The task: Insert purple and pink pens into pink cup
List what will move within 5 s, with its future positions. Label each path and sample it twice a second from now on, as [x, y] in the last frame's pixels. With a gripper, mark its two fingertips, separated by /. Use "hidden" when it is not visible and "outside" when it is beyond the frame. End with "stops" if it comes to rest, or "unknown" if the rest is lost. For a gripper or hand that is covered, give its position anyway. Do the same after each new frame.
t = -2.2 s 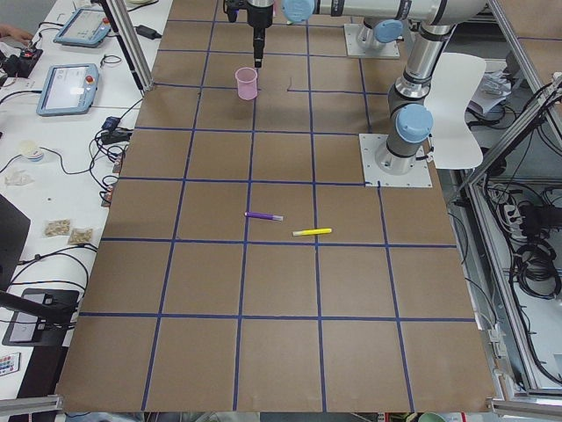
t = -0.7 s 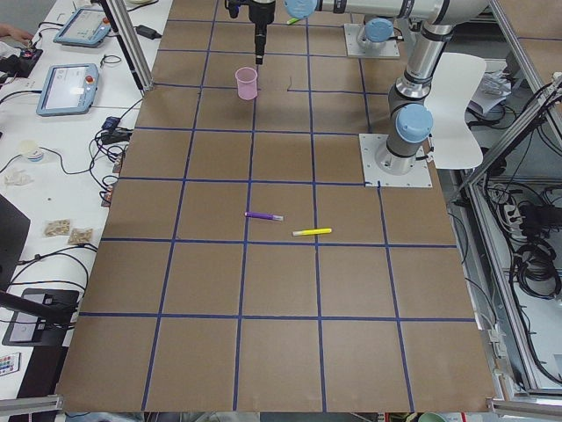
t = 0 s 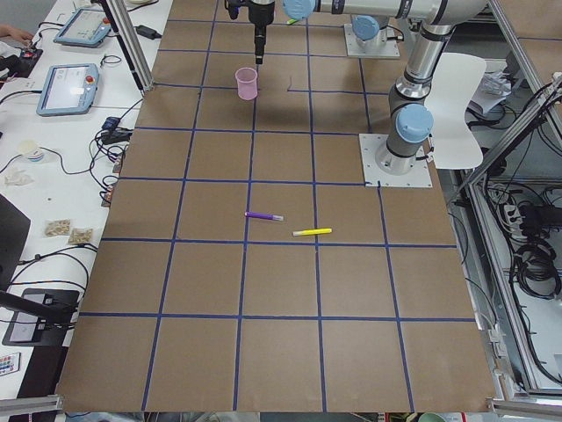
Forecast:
pink pen: hidden [273, 9] [273, 9] [273, 9] [276, 8] [278, 8] [280, 6] [277, 4] [268, 13] [260, 21] [253, 30]
robot's left gripper: [259, 65]/[260, 49] [258, 86]/[258, 70] [255, 137]/[256, 117] [245, 181]/[250, 159] [246, 211]/[253, 191] [249, 217]/[257, 197] [249, 218]/[256, 199] [250, 218]/[256, 202] [251, 216]/[255, 205] [251, 216]/[254, 207] [251, 213]/[252, 209]
robot's right gripper: outside outside outside [287, 3]/[272, 3] [286, 5]/[273, 5] [283, 7]/[275, 7] [281, 6]/[278, 6] outside outside [260, 1]/[256, 1] [256, 36]/[252, 35]

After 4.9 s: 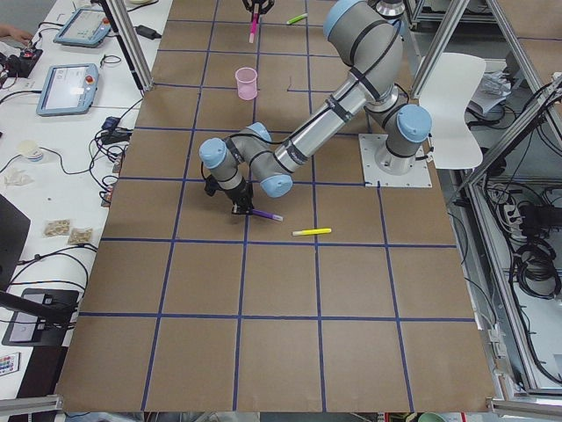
purple pen: [264, 215] [259, 196] [255, 178] [250, 156] [246, 127] [238, 98] [233, 77] [238, 74] [243, 72] [245, 74] [245, 78]
pink pen: [254, 27] [251, 41] [249, 55] [247, 67] [247, 76] stops
robot's left gripper: [251, 214]/[253, 210] [248, 207]/[249, 203] [241, 186]/[243, 182] [234, 155]/[236, 152] [232, 124]/[233, 121] [221, 87]/[222, 83] [214, 63]/[215, 60] [220, 47]/[221, 43] [227, 56]/[228, 52] [230, 65]/[231, 62] [232, 69]/[232, 65]
robot's right gripper: [257, 30]/[253, 29] [253, 48]/[249, 47] [250, 56]/[246, 54] [251, 60]/[243, 57] [255, 53]/[235, 46] [256, 20]/[237, 9] outside outside outside outside outside

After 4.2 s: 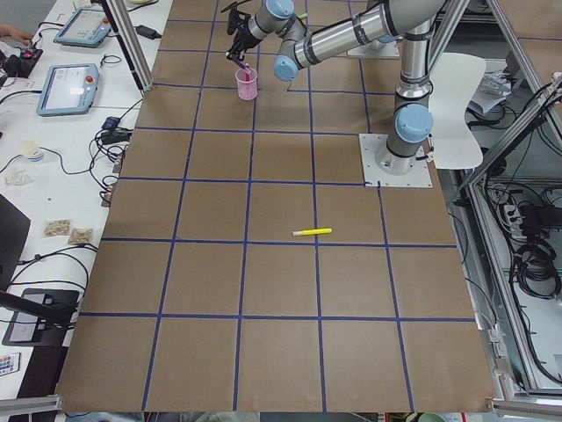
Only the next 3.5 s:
purple pen: [245, 71] [245, 75] [246, 79] stops
robot's left gripper: [229, 61]/[230, 57] [231, 66]/[231, 63] [232, 70]/[233, 66] [231, 73]/[231, 59] [225, 71]/[224, 53] [241, 79]/[242, 63] [256, 79]/[258, 63] [264, 76]/[265, 59]

